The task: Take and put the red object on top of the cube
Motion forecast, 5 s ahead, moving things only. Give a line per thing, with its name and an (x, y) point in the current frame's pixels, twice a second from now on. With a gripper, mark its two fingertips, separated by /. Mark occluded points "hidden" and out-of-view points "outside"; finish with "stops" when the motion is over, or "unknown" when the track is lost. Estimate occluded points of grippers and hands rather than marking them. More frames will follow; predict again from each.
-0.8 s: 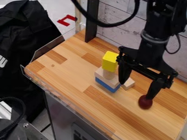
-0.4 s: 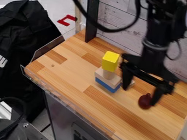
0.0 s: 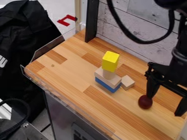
dark red pear-shaped toy: (146, 102) (146, 102) (146, 102) (146, 102) (146, 102) (146, 102) (146, 102) (148, 100) (149, 82) (150, 64) (128, 47)
black robot gripper: (149, 98)/(178, 115) (146, 96)/(173, 112) (143, 96)/(169, 110) (141, 95)/(166, 107) (138, 95)/(164, 107) (136, 99)/(161, 111) (135, 102)/(159, 113) (137, 100)/(158, 107) (138, 83)/(158, 90) (139, 66)/(159, 72) (118, 50)/(137, 53)

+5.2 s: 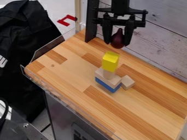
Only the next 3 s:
dark red pear-shaped toy: (117, 40) (114, 43) (113, 46) (112, 48) (110, 53) stops
black robot gripper: (107, 44)/(126, 46) (104, 47)/(123, 49) (102, 50)/(121, 52) (102, 52)/(120, 54) (99, 56)/(120, 59) (96, 56)/(122, 60) (98, 51)/(125, 53)

